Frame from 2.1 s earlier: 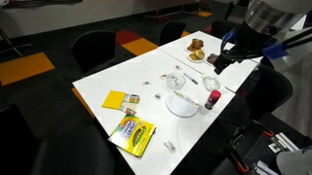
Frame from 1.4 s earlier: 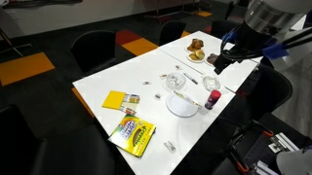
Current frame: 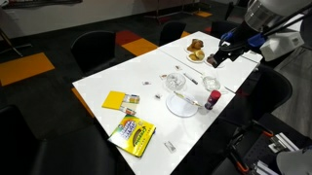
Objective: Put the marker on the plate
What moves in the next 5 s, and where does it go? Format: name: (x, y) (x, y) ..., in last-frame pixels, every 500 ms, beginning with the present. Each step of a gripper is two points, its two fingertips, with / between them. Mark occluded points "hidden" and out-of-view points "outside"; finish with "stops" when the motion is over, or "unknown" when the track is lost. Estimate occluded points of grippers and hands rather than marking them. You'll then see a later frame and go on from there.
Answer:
gripper: (230, 58)/(214, 65) (221, 71)/(210, 75) (213, 67)/(207, 72) (209, 64)/(203, 70) (209, 64)/(202, 70) (207, 66)/(199, 71) (206, 70)/(197, 75) (202, 68)/(194, 73) (210, 68)/(203, 71) (208, 66)/(202, 70) (195, 71)/(191, 76)

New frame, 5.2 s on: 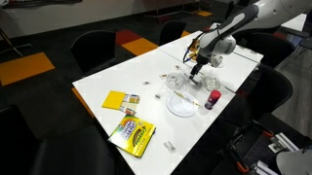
grey marker with black cap: (191, 78) (191, 78) (191, 78) (191, 78) (189, 76) (181, 69) (174, 62) (168, 65) (176, 76) (186, 86) (183, 97)
gripper: (196, 74)/(191, 79) (198, 73)/(193, 78) (197, 74)/(191, 79) (194, 78)/(188, 82) (194, 78)/(192, 79) (192, 72)/(191, 73) (181, 56)/(180, 57) (166, 66)/(165, 67) (178, 78)/(178, 79) (189, 86)/(190, 88) (185, 99)/(185, 101)

